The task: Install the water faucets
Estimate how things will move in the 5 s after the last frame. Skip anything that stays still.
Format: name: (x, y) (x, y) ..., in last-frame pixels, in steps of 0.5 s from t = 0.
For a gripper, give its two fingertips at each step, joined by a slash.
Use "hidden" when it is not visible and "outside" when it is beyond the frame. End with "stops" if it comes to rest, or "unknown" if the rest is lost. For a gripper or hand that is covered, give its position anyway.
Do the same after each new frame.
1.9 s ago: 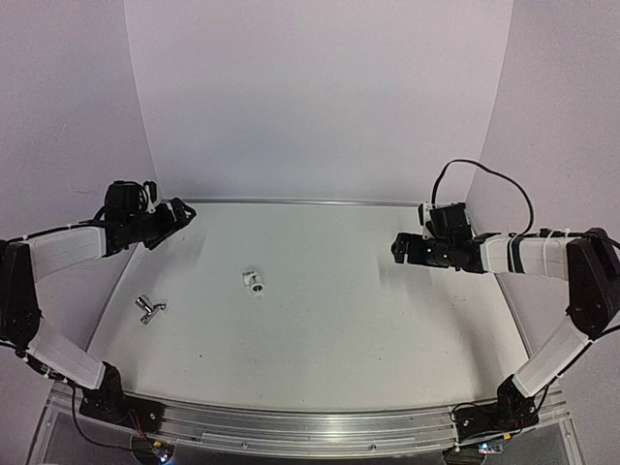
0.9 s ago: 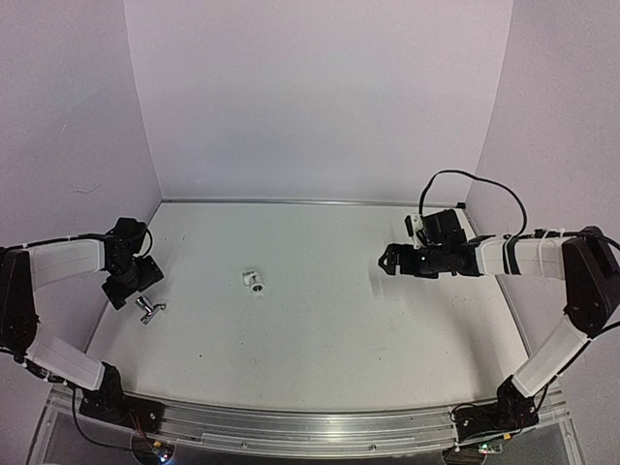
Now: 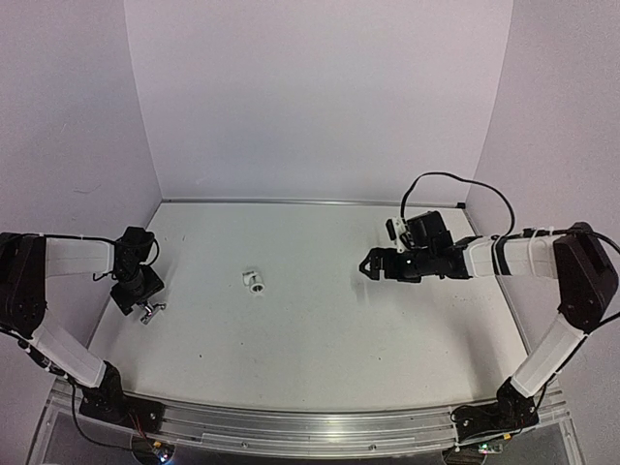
chrome faucet: (148, 309) (148, 309) (187, 278) (228, 254) (252, 247) (254, 248) (256, 249) (256, 248) (262, 254) (311, 249) (310, 244)
robot's left gripper: (131, 308)/(153, 291) (137, 308)/(153, 297) (159, 295)/(167, 287) (235, 250)/(236, 238) (253, 250)/(253, 237) (254, 254)/(255, 242) (254, 256)/(255, 244) (253, 254)/(254, 242) (252, 254)/(259, 222) (285, 256)/(292, 235) (312, 255)/(315, 248)
robot's right gripper: (361, 268)/(390, 271) (334, 277)/(363, 278) (310, 284)/(338, 283) (268, 275)/(288, 270) (254, 259)/(268, 252) (250, 263)/(266, 256) (252, 264)/(267, 258) (257, 252)/(259, 251) (265, 255)/(268, 253) (318, 249)/(319, 247) (318, 252)/(319, 251)

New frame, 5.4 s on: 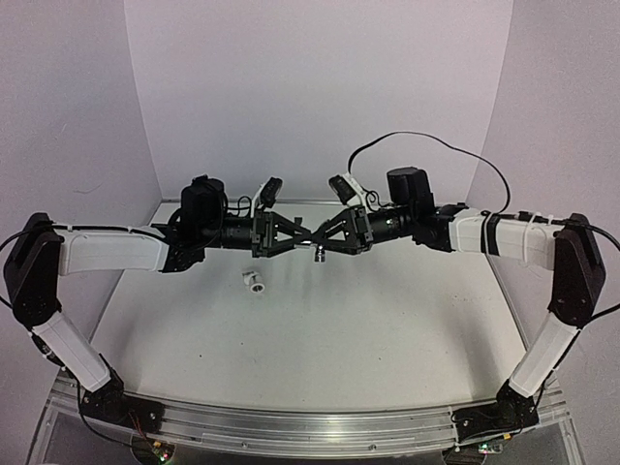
chrome faucet: (309, 240) (304, 225) (298, 209) (290, 220) (300, 237) (295, 261) (286, 264) (281, 266) (280, 267) (266, 259) (231, 248)
robot's left gripper: (307, 239)/(309, 235) (301, 222)/(302, 216) (296, 211)/(296, 204) (284, 225)/(288, 218) (262, 228)/(276, 226) (284, 232)/(294, 234) (299, 251)/(301, 251) (301, 256)/(303, 256) (297, 259)/(299, 260) (288, 253)/(291, 255) (237, 236)/(244, 237)
robot's right gripper: (313, 240)/(316, 245) (315, 217)/(314, 223) (305, 221)/(304, 225) (299, 232)/(299, 234) (314, 247)/(314, 246) (311, 269)/(311, 267) (302, 270)/(302, 269) (300, 272)/(300, 271) (298, 272)/(298, 271) (296, 273)/(299, 266) (285, 255)/(311, 256)

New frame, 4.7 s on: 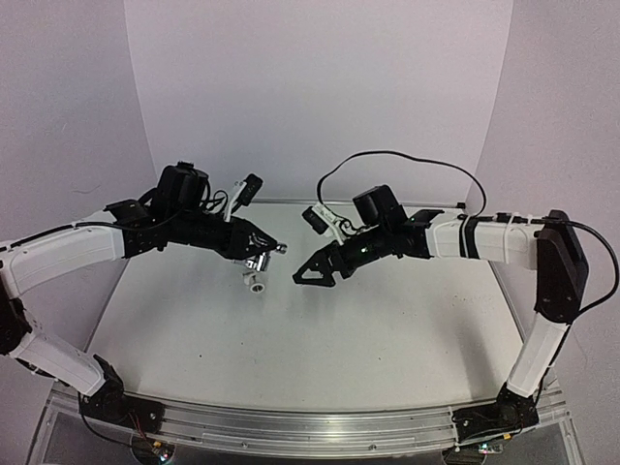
chrome faucet: (260, 256) (219, 249) (192, 253) (192, 256) (196, 254) (204, 257) (214, 254) stops
white plastic pipe elbow: (253, 281) (253, 281) (253, 281) (253, 281) hidden (307, 311) (328, 324) (330, 331) (330, 333) (338, 333) (340, 321)
robot's left gripper: (270, 244)/(275, 246) (213, 236)/(221, 236) (189, 241)/(196, 240) (190, 243)/(198, 242) (196, 242)/(204, 242) (208, 246)/(215, 246) (216, 244)/(224, 244) (212, 240)/(220, 240) stops
robot's right gripper: (296, 279)/(311, 268) (273, 261)/(300, 264) (246, 274)/(271, 272) (243, 281)/(267, 274) (255, 291)/(268, 286) (311, 323)/(325, 317) (306, 322)/(337, 312) (312, 328)/(341, 318) (311, 330)/(336, 319) (323, 331)/(339, 325) (333, 314)/(340, 311)

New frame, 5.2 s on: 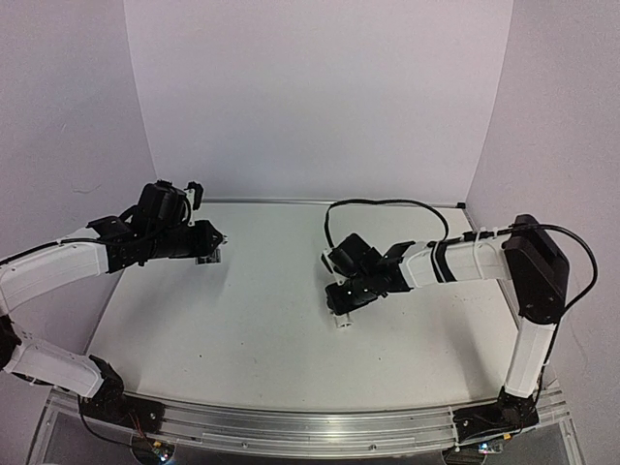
chrome faucet: (212, 250) (213, 249) (213, 249) (213, 249) (217, 251) (220, 253) (220, 253) (219, 253) (218, 253) (220, 252) (230, 251)
white plastic pipe elbow: (341, 316) hidden hidden (344, 311) (344, 311) (344, 311) (345, 311) (346, 311) (346, 312) (345, 306) (341, 281)
robot's left gripper: (213, 239)/(220, 239) (213, 240)/(221, 238) (213, 239)/(220, 238) (213, 240)/(221, 239) (217, 241)/(224, 240) (221, 244)/(228, 243) (221, 243)/(228, 242) (220, 243)/(227, 242) (218, 242)/(225, 241) (219, 242)/(226, 241) (236, 240)/(242, 238)
robot's right gripper: (332, 304)/(340, 301) (332, 283)/(341, 279) (332, 295)/(341, 290) (331, 308)/(352, 297) (321, 295)/(360, 288) (322, 287)/(362, 290) (330, 310)/(365, 300) (337, 317)/(363, 311) (335, 320)/(358, 315) (337, 319)/(356, 314) (326, 287)/(343, 281)

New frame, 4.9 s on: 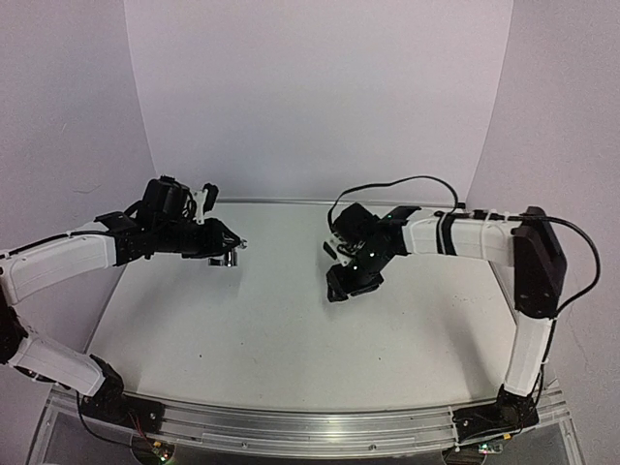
chrome faucet: (228, 253) (247, 237) (249, 232) (251, 223) (251, 218) (248, 219) (248, 218) (249, 221) (248, 233) (247, 245) (248, 250)
white plastic pipe elbow: (344, 287) (323, 242) (310, 236) (302, 232) (300, 226) (299, 221) (293, 215) (286, 209) (286, 216) (286, 222) (284, 227)
robot's left gripper: (232, 242)/(238, 241) (260, 226)/(261, 225) (262, 220)/(260, 218) (268, 212)/(266, 210) (265, 204)/(263, 202) (261, 205)/(259, 204) (259, 204)/(257, 202) (257, 210)/(255, 208) (258, 229)/(254, 228) (258, 230)/(256, 229) (258, 239)/(257, 237)
robot's right gripper: (331, 299)/(348, 294) (311, 253)/(319, 234) (302, 254)/(302, 225) (287, 251)/(288, 220) (286, 241)/(290, 211) (284, 239)/(288, 208) (278, 230)/(283, 199) (271, 223)/(276, 194) (277, 241)/(274, 212) (277, 239)/(271, 213) (277, 247)/(271, 225)

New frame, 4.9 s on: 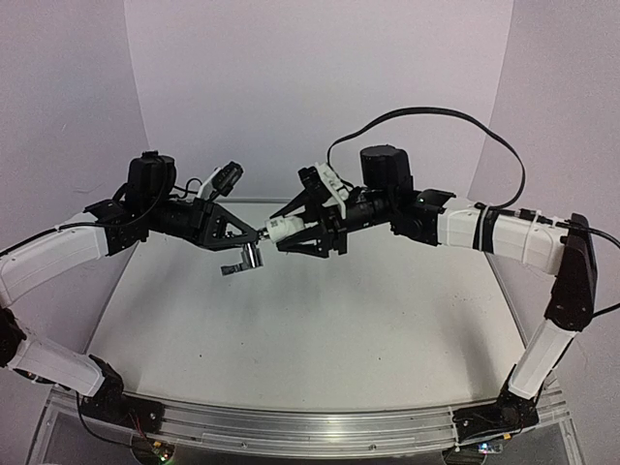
chrome faucet: (248, 250) (250, 250) (245, 239) (244, 236) (245, 236) (248, 236) (254, 246) hidden hidden (281, 263) (284, 246)
white plastic pipe elbow: (285, 229) (282, 218) (279, 215) (276, 214) (274, 215) (276, 221) (280, 237) (288, 266) hidden (310, 258) (311, 243)
robot's left gripper: (258, 238)/(257, 236) (259, 237)/(258, 236) (256, 236)/(257, 237) (252, 219)/(255, 220) (249, 217)/(253, 219) (254, 222)/(259, 228) (259, 239)/(262, 247) (274, 267)/(275, 276) (281, 257)/(286, 287) (240, 210)/(273, 238) (232, 232)/(240, 203)
robot's right gripper: (277, 247)/(271, 223) (269, 233)/(266, 218) (261, 227)/(266, 221) (262, 204)/(271, 210) (257, 200)/(265, 212) (263, 209)/(268, 226) (263, 228)/(267, 247) (270, 266)/(273, 277) (279, 256)/(283, 271) (286, 251)/(290, 265) (296, 236)/(301, 247)

